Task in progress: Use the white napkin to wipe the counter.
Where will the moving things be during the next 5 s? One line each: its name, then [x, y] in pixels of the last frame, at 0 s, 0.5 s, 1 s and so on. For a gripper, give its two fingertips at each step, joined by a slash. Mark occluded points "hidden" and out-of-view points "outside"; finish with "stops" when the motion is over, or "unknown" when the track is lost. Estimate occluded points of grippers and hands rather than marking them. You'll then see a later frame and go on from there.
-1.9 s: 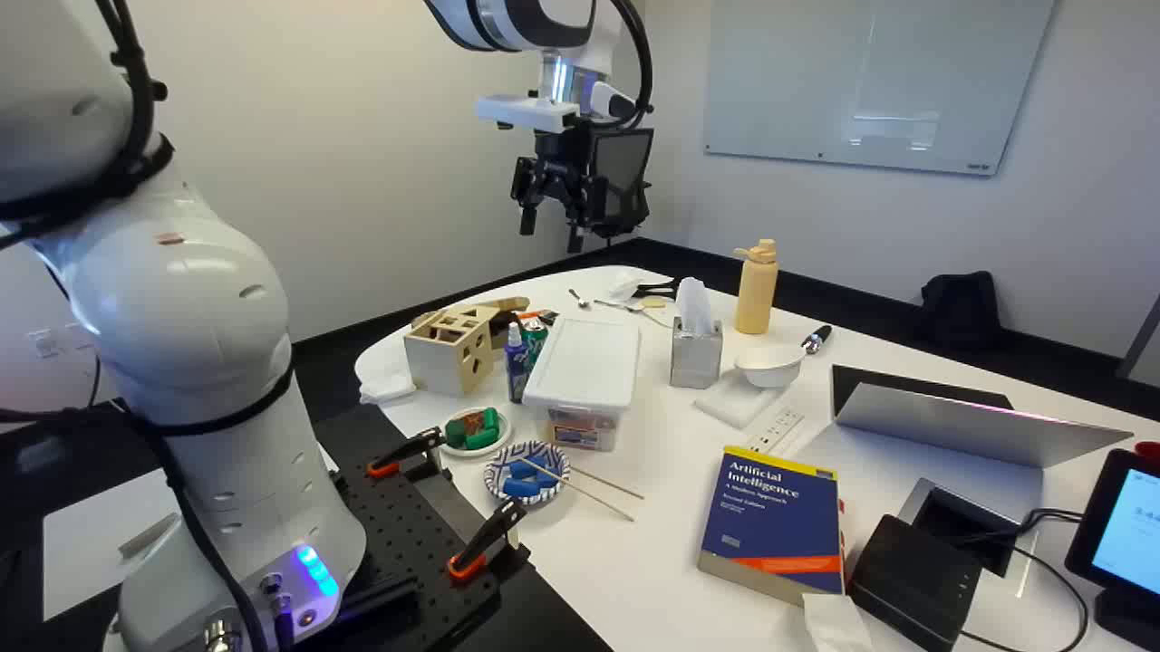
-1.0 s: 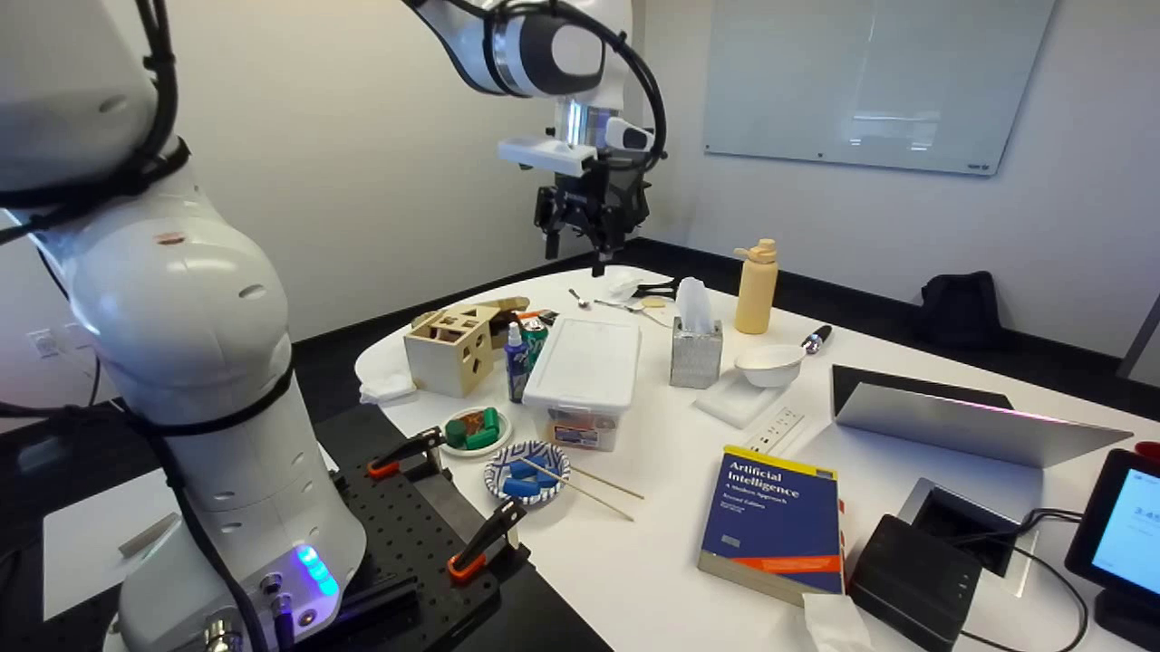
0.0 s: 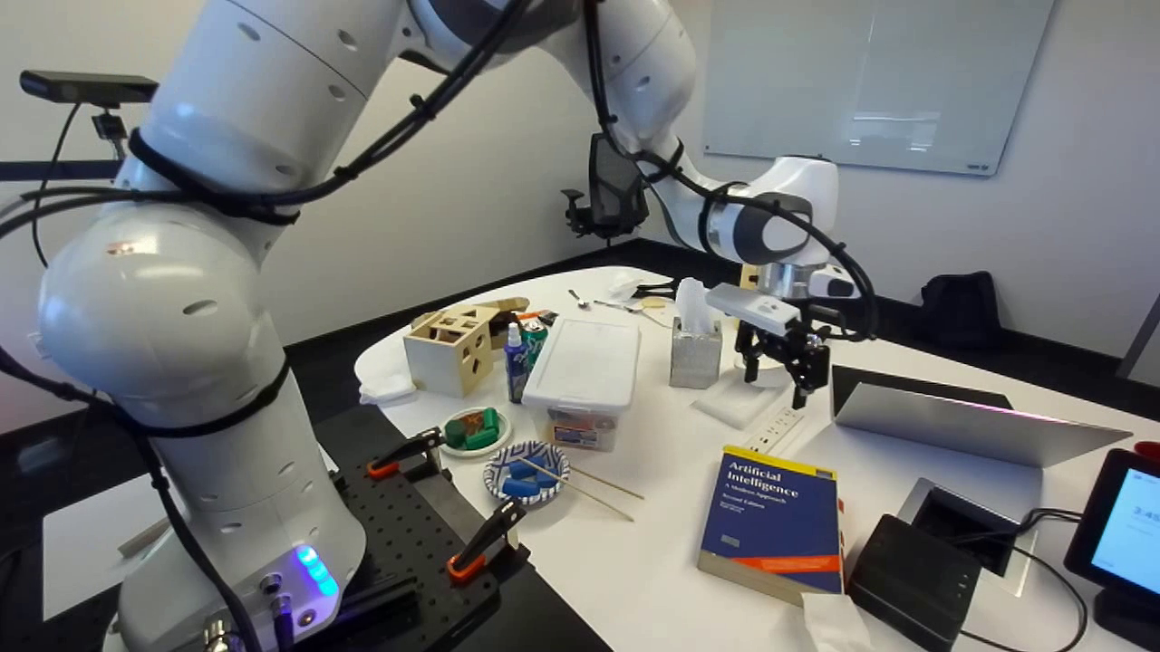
white napkin: [841, 638] [841, 638] [841, 638] [841, 638] [841, 638] [841, 638] [841, 638] [841, 638] [841, 639] [887, 636] [921, 626]
gripper: [794, 403]/[749, 380] [871, 476]/[818, 446] [872, 472]/[820, 443] [893, 505]/[837, 472] [955, 600]/[872, 553] outside/[867, 626] outside/[832, 650] outside/[812, 644] outside/[820, 640] outside [938, 626]/[936, 625]

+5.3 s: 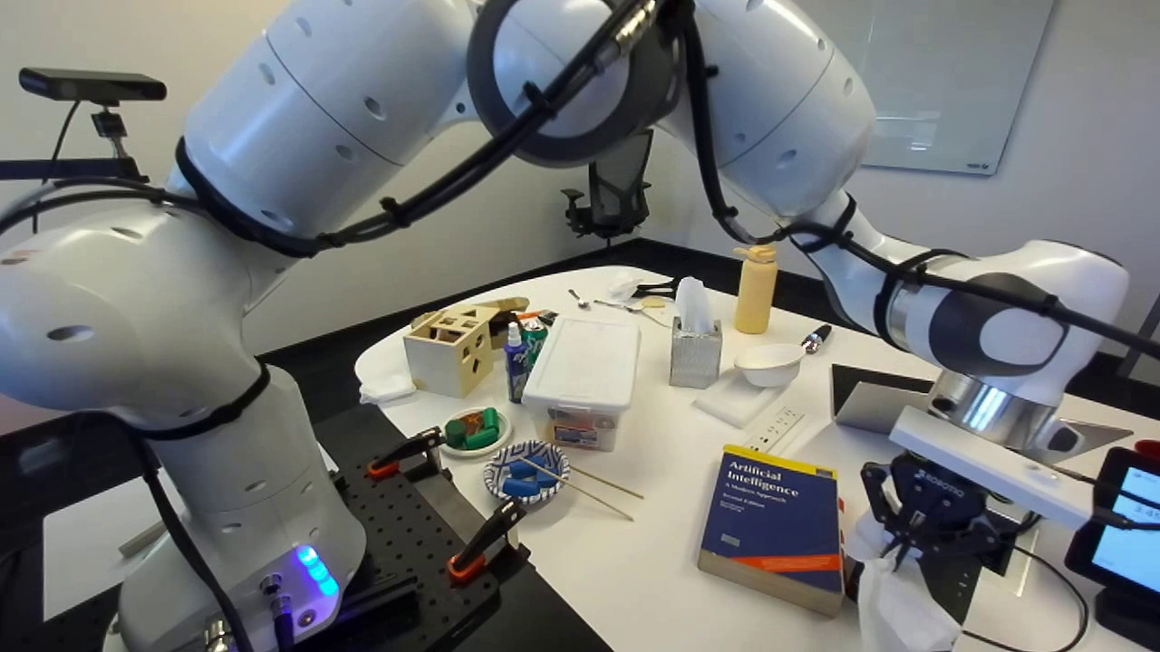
white napkin: [899, 594] [776, 543] [725, 531] [688, 497] [671, 489] [655, 483] [645, 482] [672, 507] [649, 505] [633, 487] [662, 515]
light wooden chopstick: [576, 489] [576, 489] [576, 489] [576, 489] [576, 489] [576, 489] [576, 489] [576, 489] [571, 490] [561, 519] [567, 529]
gripper: [895, 568]/[893, 567] [777, 517]/[775, 516] [730, 505]/[729, 504] [694, 479]/[692, 478] [641, 451]/[640, 450] [627, 448]/[626, 448] [646, 460]/[645, 460] [684, 488]/[683, 487] [636, 485]/[635, 484] [623, 461]/[622, 460] [663, 496]/[662, 495]

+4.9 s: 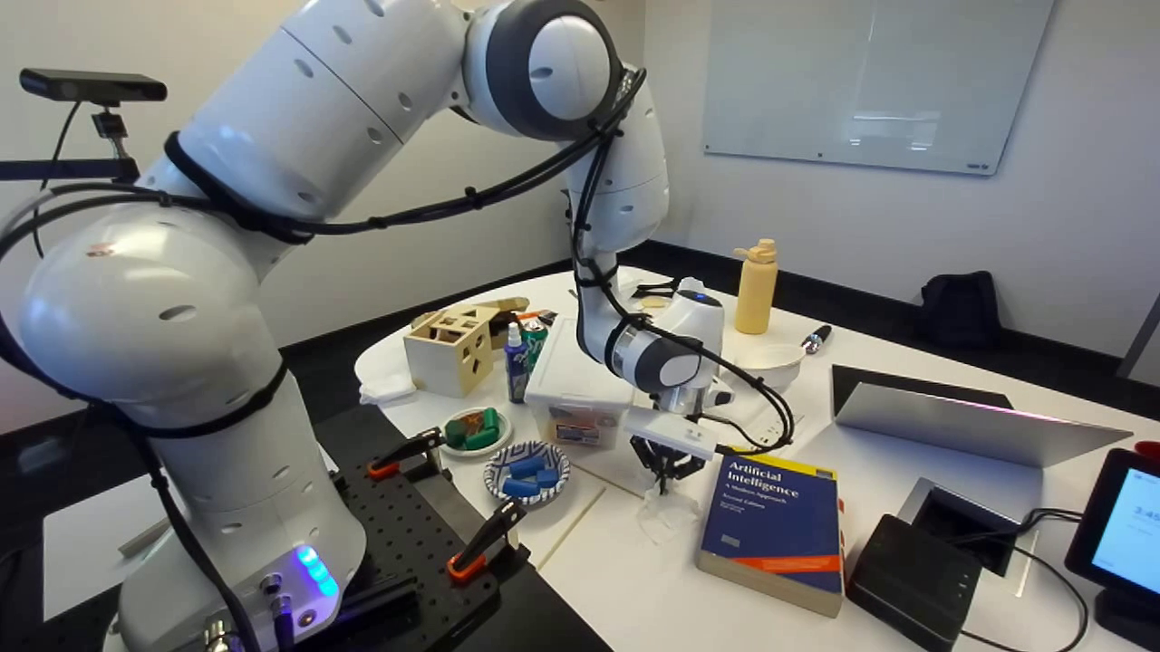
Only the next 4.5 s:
white napkin: [665, 516] [642, 510] [624, 503] [644, 499] [677, 508] [736, 486] [843, 562] [857, 583] [856, 595] [855, 607]
brown wooden chopstick: [591, 475] [574, 468] [559, 462] stops
gripper: [661, 489]/[659, 489] [652, 503]/[651, 503] [615, 482]/[614, 481] [641, 472]/[640, 472] [656, 492]/[655, 492] [732, 446]/[730, 445] [844, 522]/[842, 521] [856, 587]/[851, 584] [907, 600]/[856, 574] [860, 525]/[786, 497]

